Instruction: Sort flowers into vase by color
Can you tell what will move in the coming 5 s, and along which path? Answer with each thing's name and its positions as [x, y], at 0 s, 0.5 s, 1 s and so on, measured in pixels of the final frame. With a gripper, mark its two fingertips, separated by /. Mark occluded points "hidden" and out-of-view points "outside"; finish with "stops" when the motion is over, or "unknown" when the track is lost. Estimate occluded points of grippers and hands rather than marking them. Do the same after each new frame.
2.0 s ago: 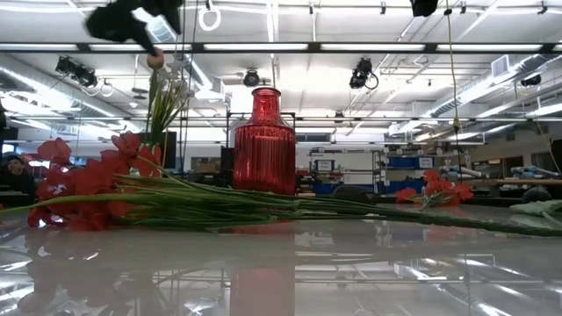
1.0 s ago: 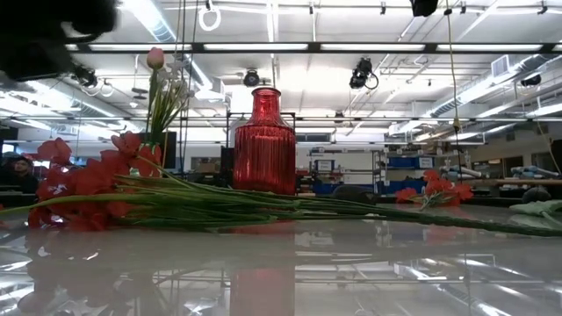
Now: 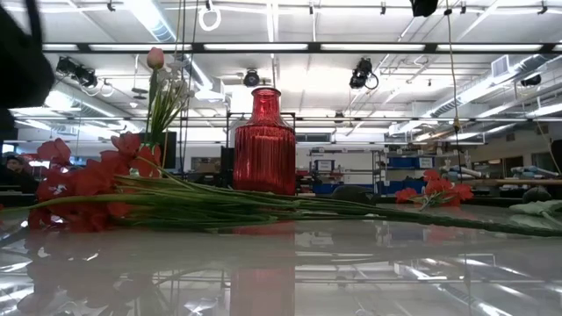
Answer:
pink tulip: hidden [35, 281] [40, 232] [40, 227] [47, 223] hidden hidden hidden hidden hidden hidden
red flower bunch: [145, 191] [145, 193] [145, 193] [145, 193] [159, 193] [168, 192] stops

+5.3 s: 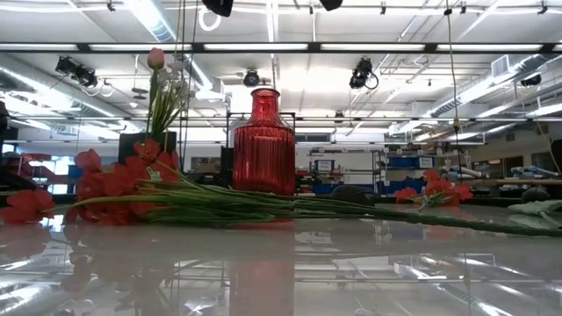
pink tulip: hidden hidden [303, 9] [296, 8] [285, 7] [281, 5] [278, 5] [263, 5] [234, 5] [174, 5] [197, 9]

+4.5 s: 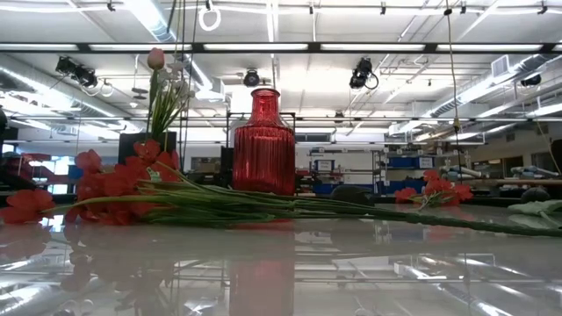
pink tulip: [174, 5] [197, 9] [220, 12] [205, 12] [165, 11] [159, 13] [163, 13] [207, 13] [196, 16] [146, 22] [128, 44]
robot's left gripper: outside outside outside outside [171, 3]/[171, 3] [164, 17]/[164, 17] [169, 22]/[170, 21] [220, 24]/[220, 24] [202, 27]/[203, 27] [155, 31]/[155, 31] [139, 66]/[139, 66]

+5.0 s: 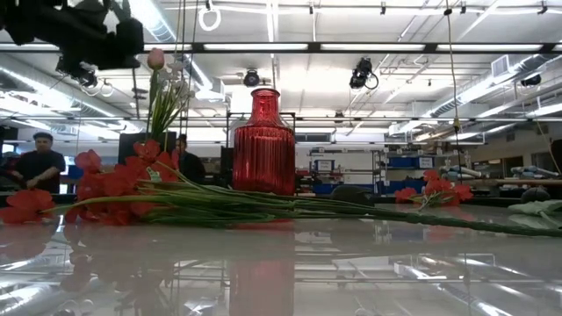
pink tulip: [128, 44] [113, 65] [124, 72] [135, 83] [129, 95] [131, 96] [133, 97] stops
robot's left gripper: [139, 66]/[139, 66] [127, 90]/[128, 90] [137, 92]/[138, 92] [145, 106]/[147, 105] [140, 112]/[157, 110] [132, 101]/[152, 97] [113, 88]/[135, 79] [92, 74]/[116, 52] [159, 93]/[178, 59] [220, 84]/[234, 46] [240, 79]/[254, 33]

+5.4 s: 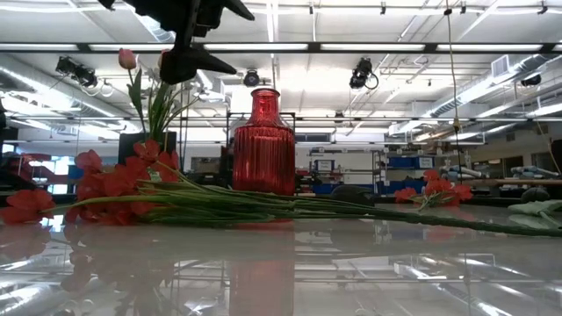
white flower sprig: hidden hidden hidden hidden hidden hidden hidden [298, 10] [266, 6] [259, 7] [257, 9]
robot's left gripper: [236, 70]/[253, 18] [237, 64]/[253, 1] [217, 43]/outside [204, 28]/outside [204, 28]/outside [205, 29]/outside [211, 5]/outside outside outside outside outside

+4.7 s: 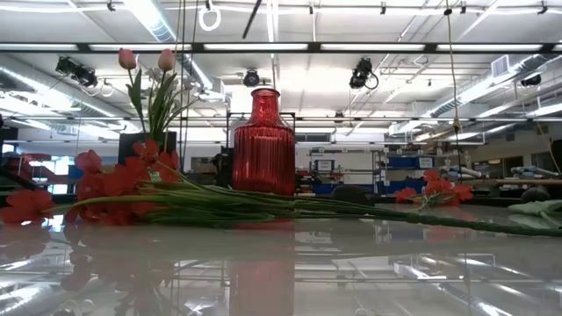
white flower sprig: [256, 7] [257, 11] [243, 18] [241, 11] [214, 12] [200, 8] [162, 9] [143, 11] [129, 18] [101, 22] [98, 21]
robot's left gripper: outside outside outside outside outside [211, 5]/[211, 4] outside outside [135, 31]/[136, 30] [103, 21]/[103, 21] [98, 8]/[98, 8]

